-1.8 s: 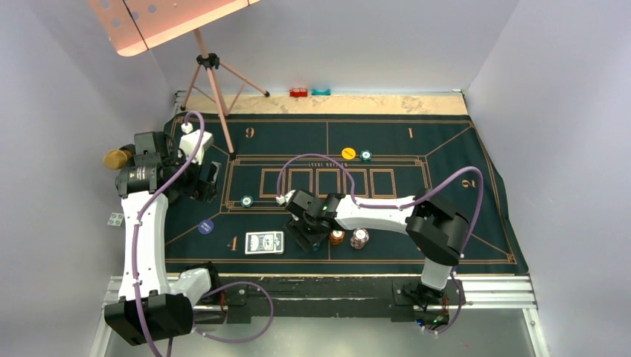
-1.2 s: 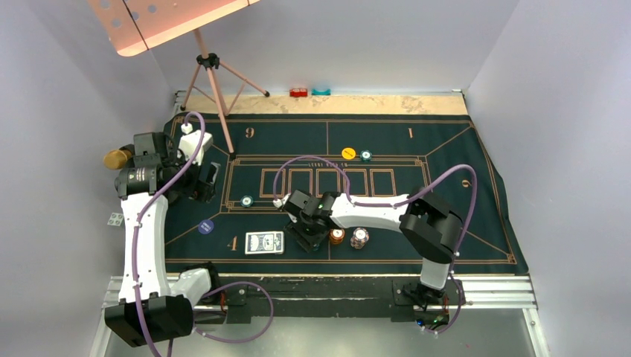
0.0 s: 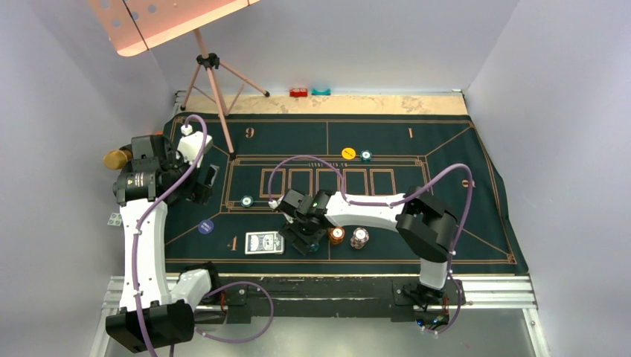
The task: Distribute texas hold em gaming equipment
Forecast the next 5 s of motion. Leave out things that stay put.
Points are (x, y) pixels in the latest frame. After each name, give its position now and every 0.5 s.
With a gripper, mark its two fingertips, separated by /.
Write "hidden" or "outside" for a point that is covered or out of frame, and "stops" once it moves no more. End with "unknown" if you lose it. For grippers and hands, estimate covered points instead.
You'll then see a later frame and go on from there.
teal poker chip stack: (312, 242) (312, 242) hidden hidden (379, 202) (383, 212) (387, 218) (388, 220) (388, 220) (388, 220) hidden
robot's right gripper: (303, 252)/(317, 236) (307, 249)/(314, 241) (303, 240)/(311, 232) (349, 180)/(360, 178) (372, 201)/(383, 202) (376, 210)/(387, 213) (383, 216)/(394, 220) (380, 216)/(397, 222) (354, 184)/(376, 185) (318, 224)/(341, 212) (324, 236)/(343, 225)

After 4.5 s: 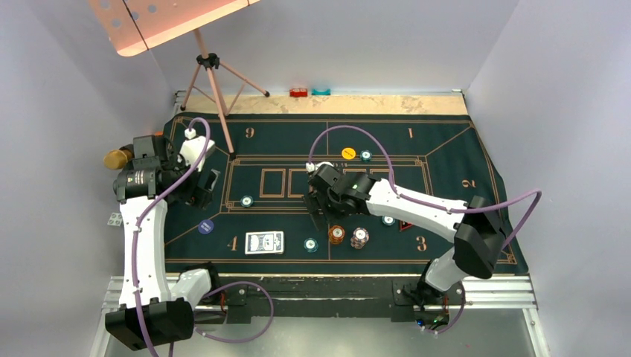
orange poker chip stack: (336, 234) (336, 234) (336, 234) (334, 227) (318, 217) (291, 215) (264, 214) (257, 215) stops
robot's left gripper: (183, 184)/(211, 198) (183, 184)/(211, 198) (183, 184)/(211, 198) (183, 183)/(211, 197) (184, 181)/(212, 194) (187, 177)/(216, 186) stops
robot's right gripper: (318, 225)/(341, 213) (324, 236)/(343, 225) (327, 237)/(340, 229) (330, 233)/(341, 228) (293, 205)/(303, 199) (264, 207)/(273, 201) (253, 216)/(262, 210) (246, 220)/(262, 209) (262, 206)/(281, 193) (310, 228)/(333, 212) (322, 235)/(343, 221)

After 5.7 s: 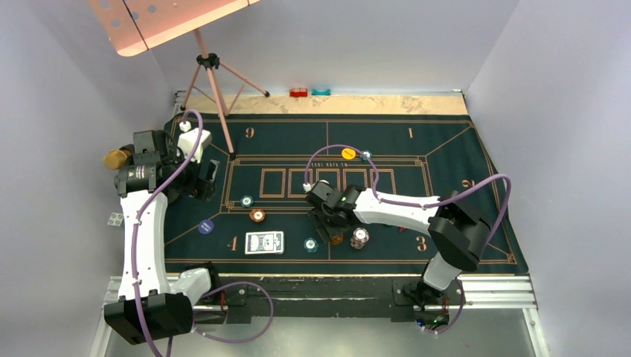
orange poker chip stack: (336, 236) (335, 230) (333, 223) (352, 195) (370, 167) (382, 150) (381, 153) stops
robot's right gripper: (327, 238)/(342, 228) (330, 237)/(340, 231) (327, 225)/(337, 219) (338, 160)/(350, 158) (371, 151)/(381, 152) (377, 153)/(387, 155) (375, 153)/(388, 156) (379, 143)/(396, 147) (325, 196)/(350, 189) (323, 236)/(345, 224) (325, 238)/(344, 228)

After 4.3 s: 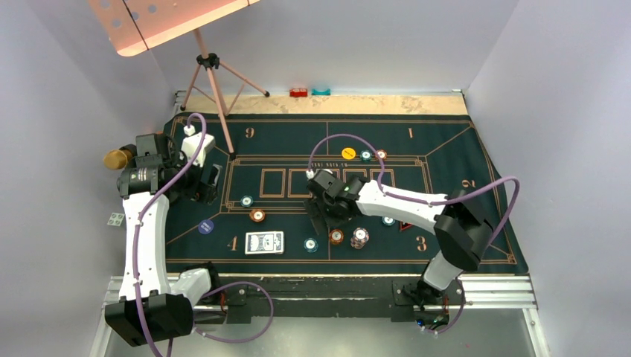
orange poker chip stack: (336, 237) (336, 237) (337, 237) (345, 233) (366, 219) (386, 206) (401, 197) (403, 201) (405, 206) hidden hidden
robot's right gripper: (321, 230)/(344, 218) (324, 238)/(344, 227) (328, 238)/(343, 230) (333, 238)/(343, 232) (336, 208)/(347, 204) (389, 193)/(400, 196) (401, 195)/(411, 200) (401, 199)/(415, 207) (391, 183)/(411, 191) (342, 218)/(369, 212) (346, 235)/(371, 227)

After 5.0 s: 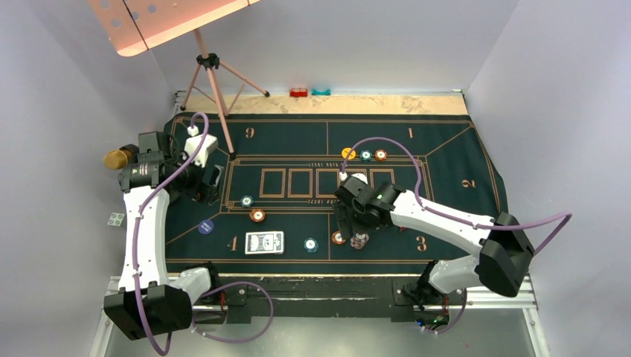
pink-and-white poker chip stack: (361, 235) (361, 235) (361, 234) (344, 224) (299, 201) (273, 194) (268, 199) stops
robot's right gripper: (346, 235)/(372, 227) (349, 239)/(369, 233) (353, 238)/(365, 234) (346, 220)/(358, 217) (288, 190)/(299, 185) (266, 197)/(276, 192) (263, 200)/(273, 196) (258, 201)/(275, 192) (308, 181)/(334, 173) (348, 228)/(375, 223) (346, 235)/(370, 231)

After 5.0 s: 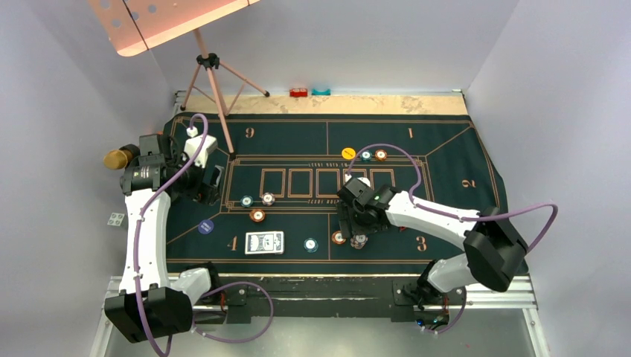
pink-and-white poker chip stack: (360, 239) (360, 239) (360, 231) (361, 201) (362, 171) (358, 166) (358, 166) hidden (358, 166) stops
robot's right gripper: (346, 236)/(369, 231) (352, 238)/(364, 235) (351, 229)/(363, 227) (353, 178)/(365, 178) (357, 168)/(367, 169) (352, 164)/(365, 165) (350, 164)/(368, 165) (345, 203)/(368, 199) (348, 242)/(370, 234) (348, 248)/(364, 242) (351, 246)/(362, 243)

